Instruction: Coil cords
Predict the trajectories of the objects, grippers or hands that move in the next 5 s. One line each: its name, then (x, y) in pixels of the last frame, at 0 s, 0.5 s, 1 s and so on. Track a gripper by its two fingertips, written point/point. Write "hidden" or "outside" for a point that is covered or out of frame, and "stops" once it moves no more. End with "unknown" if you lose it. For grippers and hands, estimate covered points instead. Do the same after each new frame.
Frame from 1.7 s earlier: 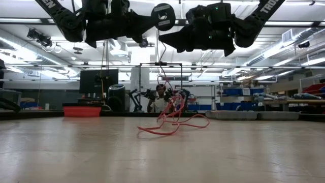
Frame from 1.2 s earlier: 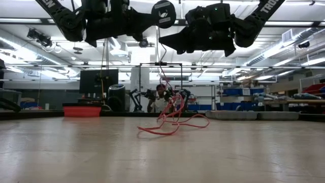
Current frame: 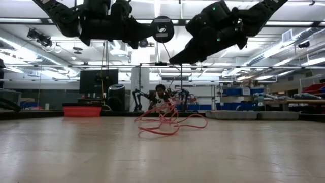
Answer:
black spool: (162, 29) (156, 40) (157, 36) (158, 37) (158, 38) (161, 45) (168, 44) (184, 31) (190, 28) (191, 21) (193, 21)
robot's left gripper: (157, 30)/(157, 30) (151, 40)/(151, 40) (151, 36)/(151, 36) (152, 35)/(152, 35) (153, 37)/(153, 37) (153, 35)/(153, 32) (143, 43)/(143, 39) (162, 45)/(163, 42) (177, 58)/(179, 55) (189, 56)/(192, 53) (191, 53)/(194, 50)
robot's right gripper: (171, 62)/(171, 62) (175, 59)/(174, 60) (172, 53)/(172, 54) (167, 40)/(167, 41) (165, 37)/(165, 37) (167, 42)/(167, 42) (173, 45)/(173, 45) (192, 35)/(192, 35) (195, 32)/(195, 32) (196, 25)/(196, 25) (197, 24)/(197, 24)

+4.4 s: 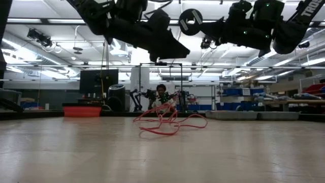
black spool: (190, 22) (191, 19) (200, 27) (198, 33) (192, 33) (186, 29) (185, 30) (183, 17) (181, 2) stops
robot's left gripper: (186, 56)/(189, 53) (192, 57)/(196, 54) (176, 50)/(179, 50) (178, 44)/(181, 43) (181, 34)/(184, 33) (181, 34)/(184, 33) (183, 35)/(183, 35) (176, 24)/(176, 24) (179, 5)/(179, 5) stops
robot's right gripper: (196, 26)/(196, 26) (197, 23)/(197, 23) (203, 31)/(203, 31) (203, 41)/(203, 41) (198, 37)/(198, 37) (190, 30)/(190, 30) (189, 32)/(188, 34) (194, 41)/(192, 44) (181, 45)/(180, 49) (171, 37)/(169, 42) (168, 42)/(167, 43)

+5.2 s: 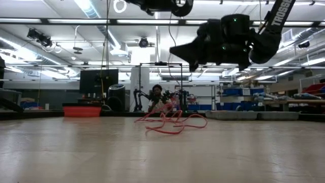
black spool: (181, 4) (167, 27) (168, 32) (175, 44) (177, 45) (177, 37) (181, 21) (190, 11) (191, 3) stops
red cord: (171, 112) (175, 115) (187, 111) (187, 107) (188, 105) (188, 105) (184, 103) (184, 104) (185, 102) (187, 99) (189, 97)
robot's left gripper: (178, 8)/(178, 8) (163, 33)/(163, 33) (163, 36)/(163, 36) (167, 56)/(167, 56) (170, 48)/(170, 48) (167, 41)/(167, 41) (172, 25)/(172, 25) (179, 8)/(179, 8) (182, 1)/(182, 1) outside outside
robot's right gripper: (171, 51)/(171, 51) (190, 57)/(190, 58) (191, 39)/(191, 39) (191, 28)/(191, 28) (191, 21)/(191, 21) (189, 18)/(189, 18) (175, 21)/(175, 21) (173, 25)/(172, 25) (176, 30)/(174, 32) (177, 36)/(176, 37) (173, 46)/(172, 46)

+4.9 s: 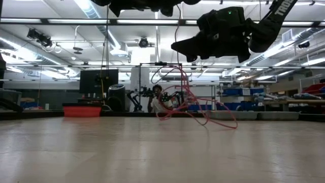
black spool: (190, 0) (189, 5) (180, 22) (174, 34) (174, 28) (175, 22) (178, 14) (182, 6) hidden hidden hidden
red cord: (188, 96) (190, 103) (209, 95) (220, 83) (212, 74) (204, 66) (193, 73) (181, 80) (176, 82) (177, 79) (166, 76)
robot's left gripper: outside (184, 9)/(184, 9) (175, 27)/(175, 27) (169, 39)/(169, 39) (167, 37)/(167, 37) (167, 26)/(167, 26) (167, 9)/(167, 9) outside outside outside outside
robot's right gripper: (174, 45)/(172, 46) (184, 61)/(184, 61) (198, 46)/(198, 46) (211, 25)/(211, 25) (206, 7)/(206, 7) (196, 1)/(196, 1) (173, 3)/(173, 3) (165, 17)/(165, 17) (173, 38)/(173, 38) (175, 40)/(175, 41) (176, 46)/(175, 46)

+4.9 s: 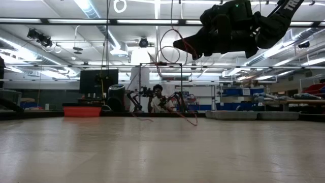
black spool: hidden hidden hidden hidden hidden hidden hidden (171, 9) (165, 13) (163, 27) (169, 25)
red cord: (166, 76) (164, 78) (163, 81) (161, 82) (162, 80) (170, 80) (183, 79) (195, 79) (195, 74) (197, 62) (191, 66)
robot's left gripper: outside outside outside outside outside outside (174, 6)/(174, 6) (168, 15)/(168, 15) (161, 16)/(161, 16) (155, 38)/(155, 38) (164, 40)/(164, 40)
robot's right gripper: (175, 44)/(174, 45) (180, 51)/(179, 52) (179, 40)/(177, 41) (175, 40)/(176, 40) (174, 38)/(174, 37) (174, 42)/(174, 41) (186, 53)/(186, 53) (202, 44)/(202, 44) (204, 37)/(204, 37) (199, 10)/(199, 10) (190, 4)/(190, 4)

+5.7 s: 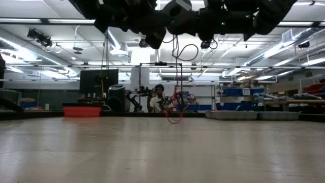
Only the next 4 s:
black spool: (179, 15) (181, 10) (183, 5) (184, 5) (186, 4) (187, 3) (187, 2) hidden hidden
red cord: (179, 77) (180, 81) (179, 85) (172, 91) (182, 90) (184, 88) (184, 87) (185, 84) (189, 89)
robot's left gripper: (172, 20)/(172, 20) (173, 14)/(173, 14) (173, 5)/(173, 5) (174, 10)/(174, 10) (182, 4)/(182, 4) (185, 7)/(185, 7) (185, 5)/(185, 5) outside outside
robot's right gripper: (169, 24)/(169, 24) (167, 21)/(167, 21) (171, 39)/(171, 39) (208, 70)/(208, 70) (191, 34)/(190, 35) (180, 41)/(179, 43) (177, 47)/(177, 48) (185, 66)/(185, 66) (209, 90)/(209, 90)

